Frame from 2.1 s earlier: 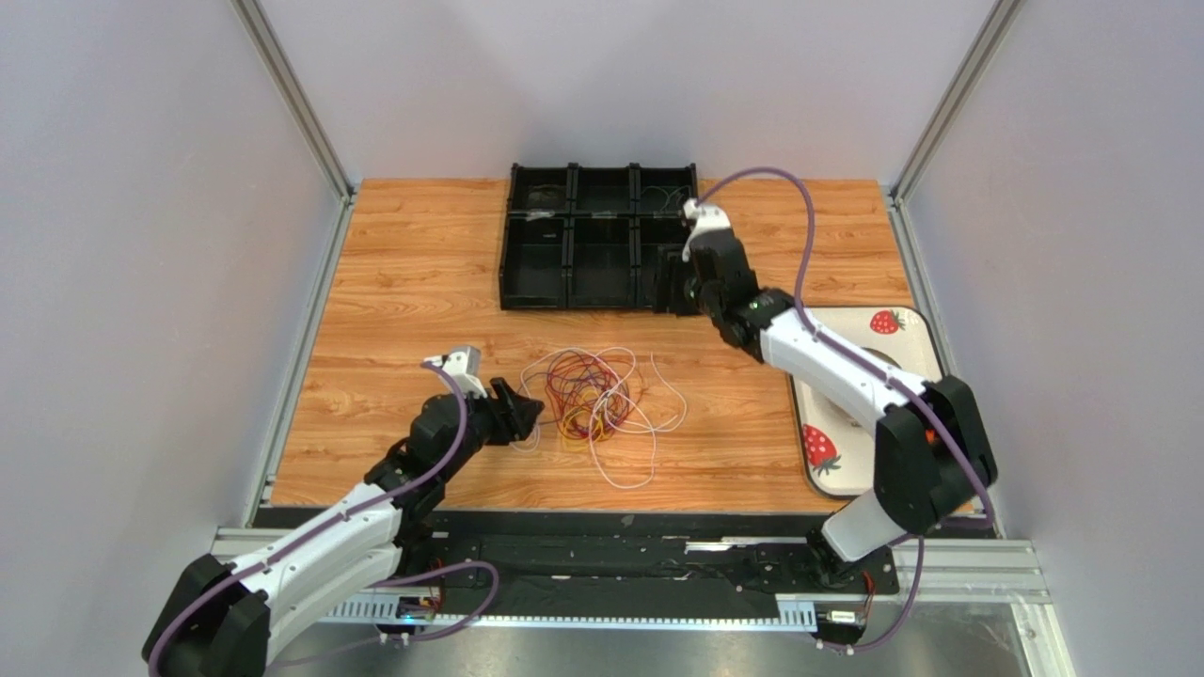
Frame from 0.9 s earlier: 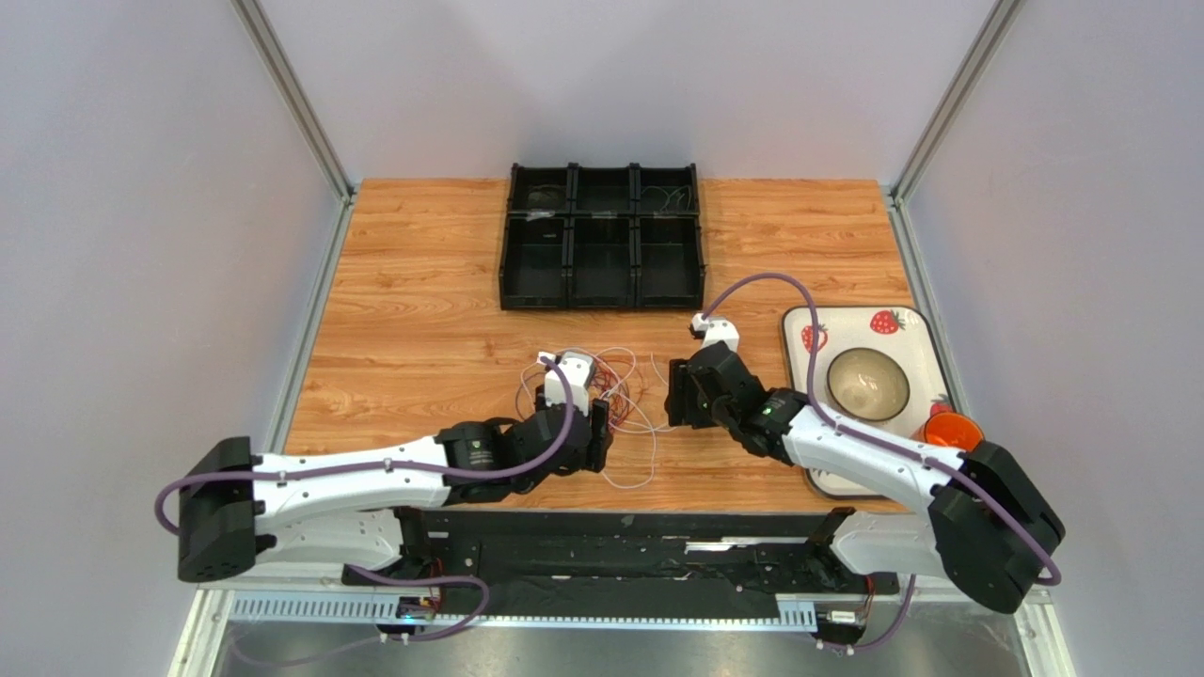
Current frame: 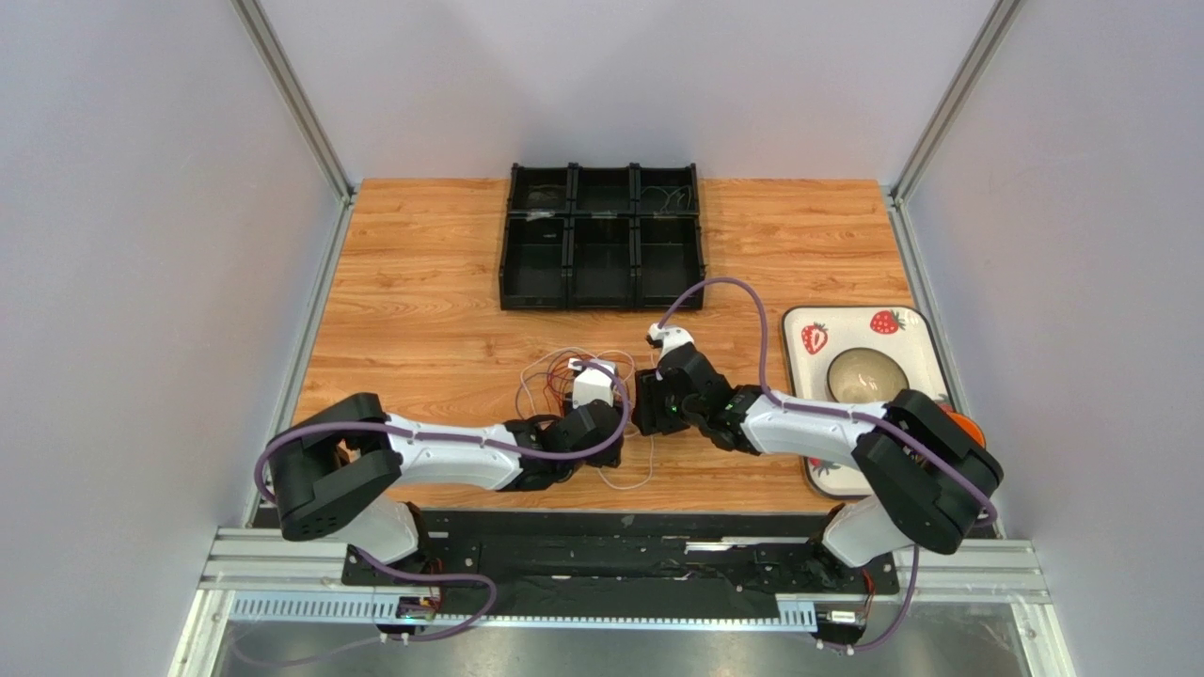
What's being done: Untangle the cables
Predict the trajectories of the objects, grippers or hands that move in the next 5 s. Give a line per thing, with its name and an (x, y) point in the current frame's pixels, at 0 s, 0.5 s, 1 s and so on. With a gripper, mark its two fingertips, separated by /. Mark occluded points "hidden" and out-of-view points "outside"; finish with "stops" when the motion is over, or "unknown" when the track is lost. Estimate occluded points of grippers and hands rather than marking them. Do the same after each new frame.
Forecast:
white cable: (617, 418) (617, 418) (615, 418) (639, 373) (706, 316) (777, 186) (758, 281) (731, 384) (693, 429) (684, 442) (690, 440)
white cable: (615, 391) (615, 391) (615, 391) (622, 391) (626, 410) (665, 389) (669, 385) (667, 384) (661, 384) (653, 384) (651, 384)
robot's right gripper: (633, 418)/(654, 413) (631, 412)/(639, 409) (640, 410)/(640, 410) (675, 301)/(675, 301) (761, 189)/(762, 189) outside (737, 244)/(737, 244) (787, 317)/(787, 317) (737, 379)/(737, 379) (690, 409)/(719, 410) (690, 416)/(729, 420)

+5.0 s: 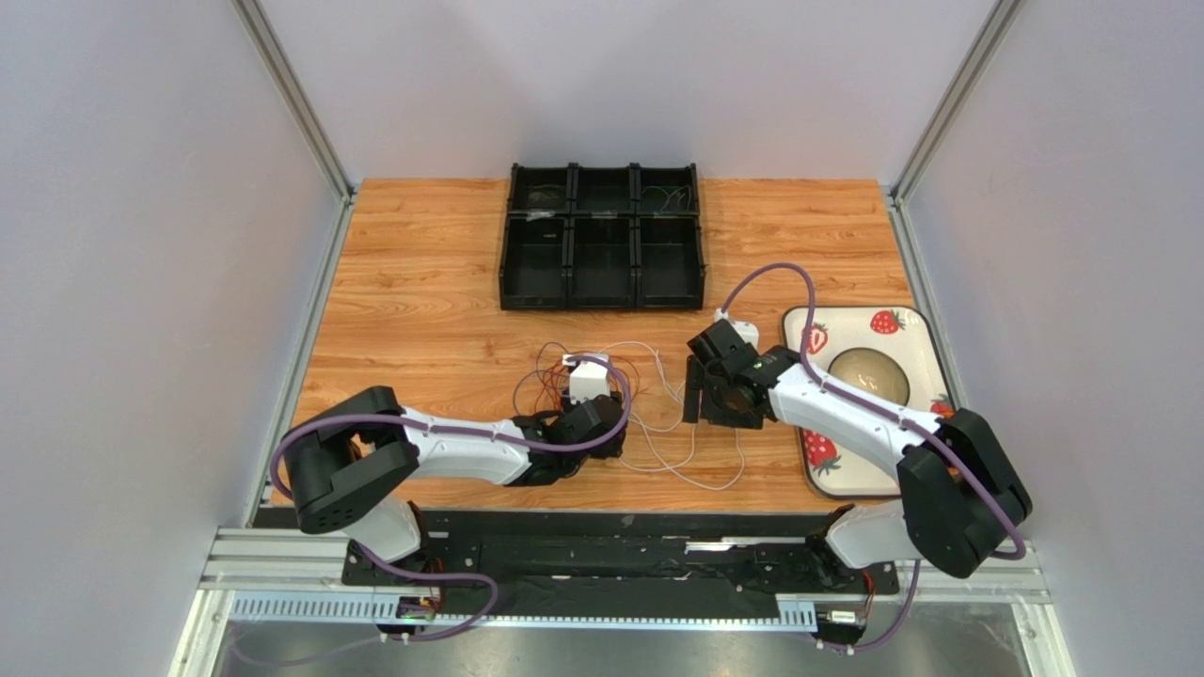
white cable: (690, 440) (690, 440) (687, 441) (679, 442) (670, 440) (664, 432) (692, 384) (742, 249) (707, 223) (687, 208) (676, 233)
robot's left gripper: (600, 427)/(621, 429) (600, 427)/(621, 429) (602, 426)/(622, 429) (603, 426)/(623, 428) (603, 426)/(623, 428) (603, 426)/(623, 428) (603, 426)/(623, 428) (603, 426)/(623, 428) (585, 418)/(625, 425) (521, 388)/(566, 389) (516, 392)/(560, 394)
robot's right gripper: (691, 419)/(731, 423) (696, 430)/(750, 430) (680, 431)/(732, 432) (665, 434)/(715, 435) (675, 436)/(708, 434) (685, 435)/(685, 434) (726, 365)/(726, 365) (781, 228)/(782, 228) (747, 206)/(747, 206) (726, 167)/(726, 167) (710, 191)/(710, 191)

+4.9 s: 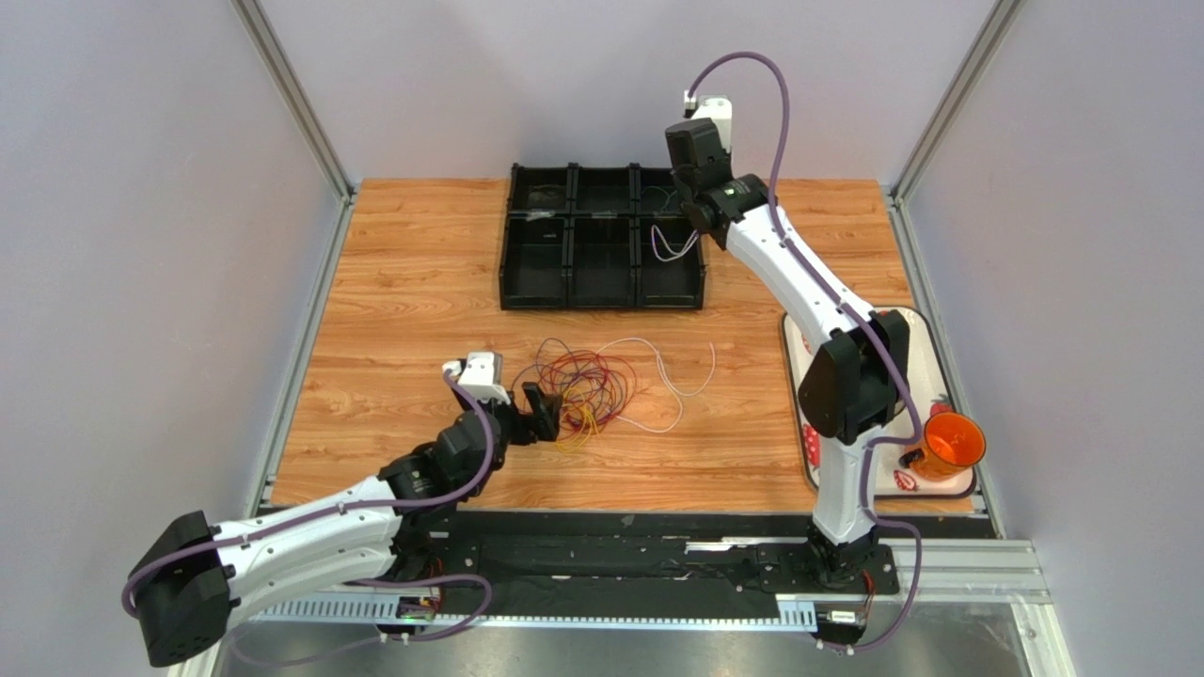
white cable: (677, 229) (670, 259) (662, 273) (662, 267) stops
robot's left gripper: (515, 393)/(559, 395) (518, 391)/(561, 392) (519, 391)/(562, 392) (520, 391)/(562, 392) (521, 391)/(563, 393) (521, 391)/(563, 392) (521, 391)/(563, 392) (522, 391)/(564, 394) (546, 391)/(585, 398) (620, 395)/(649, 408) (656, 383)/(685, 393)
robot's right gripper: (710, 188)/(711, 188) (696, 236)/(696, 236) (670, 269)/(670, 269) (668, 243)/(668, 243) (682, 245)/(683, 245) (681, 254)/(681, 254) (673, 208)/(699, 205) (685, 249)/(710, 249) (673, 370)/(696, 370) (668, 382)/(693, 381) (702, 376)/(727, 382)

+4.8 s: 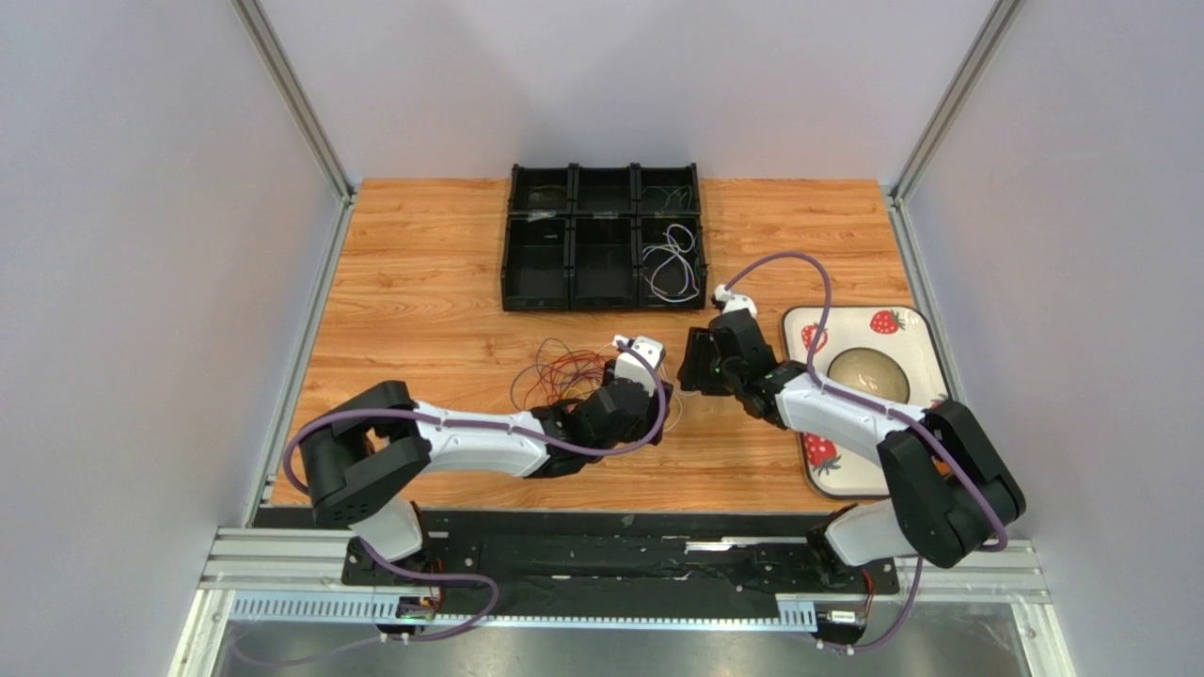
robot's left gripper: (640, 397)/(669, 410) (654, 378)/(685, 384) (648, 380)/(676, 383) (659, 369)/(687, 374) (654, 377)/(682, 382) (654, 379)/(678, 382) (660, 391)/(680, 393) (665, 408)/(682, 410) (668, 409)/(680, 410) (684, 412)/(684, 412) (662, 414)/(662, 414)
robot's right gripper: (680, 374)/(704, 376) (711, 371)/(736, 379) stops

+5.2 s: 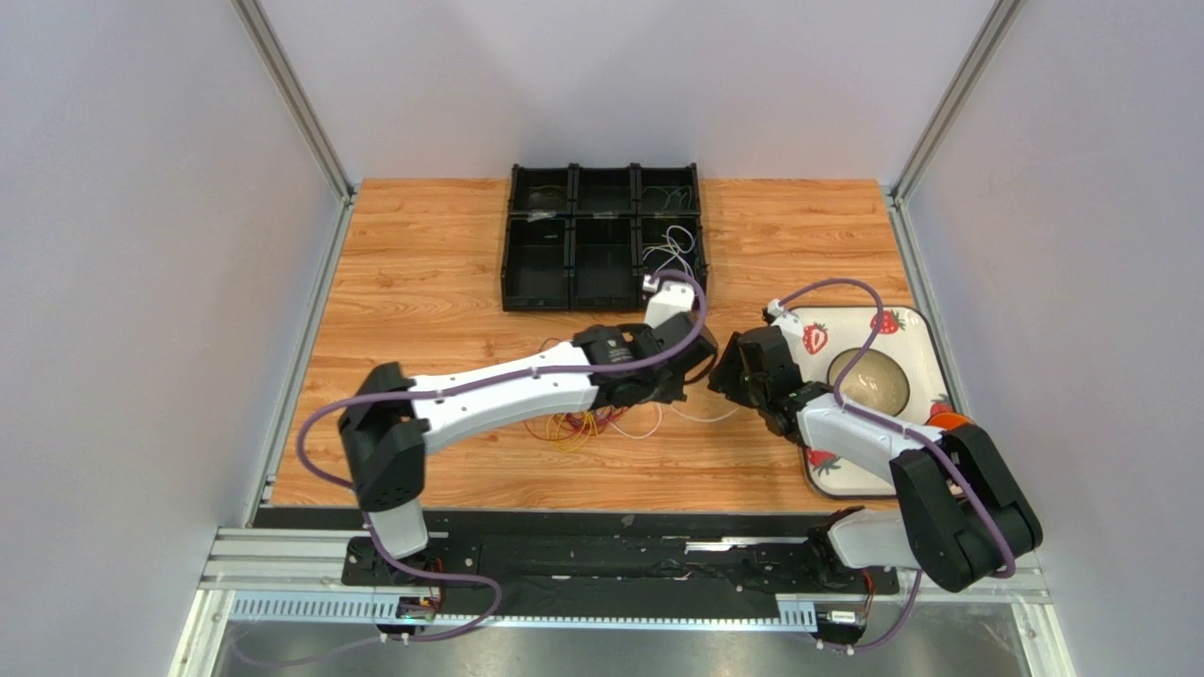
white cable: (664, 395) (680, 329) (698, 229) (704, 183) (710, 155) (695, 183) (694, 188) (685, 186) (676, 237) (656, 233) (655, 256)
robot's left gripper: (669, 384)/(669, 384) (682, 287)/(682, 287) (658, 131)/(658, 131) (699, 113)/(699, 113) (688, 79)/(688, 79) (681, 89)/(681, 89) (686, 101)/(686, 101) (670, 102)/(670, 102) (654, 221)/(654, 221) (618, 209)/(618, 209) (600, 250)/(600, 250)

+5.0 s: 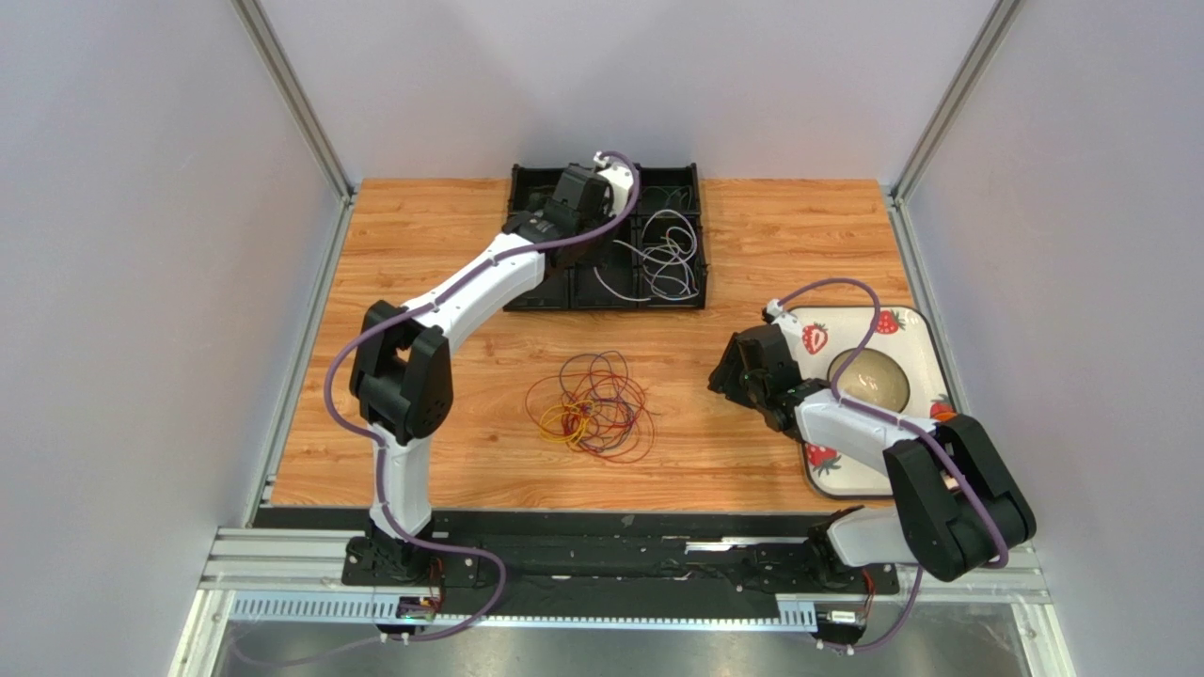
white cable: (655, 256) (666, 253) (675, 251) (676, 250) (679, 249) (685, 246) (683, 246) (681, 246) (681, 246) (681, 246) (670, 241)
robot's left gripper: (602, 251)/(602, 251) (621, 222)/(621, 222) (622, 225)/(622, 225) (644, 218)/(644, 218) (655, 231)/(660, 235) (616, 247)/(641, 262) (544, 276)/(576, 284) (518, 383)/(542, 388) (522, 378)/(539, 381) stops
robot's right gripper: (712, 377)/(735, 386) (711, 376)/(734, 385) (711, 376)/(733, 385) (711, 376)/(733, 385) (711, 376)/(733, 385) (710, 375)/(732, 384) (715, 306)/(742, 319) (723, 263)/(742, 282) (717, 240)/(734, 259) (723, 248)/(723, 248) (699, 238)/(699, 238)

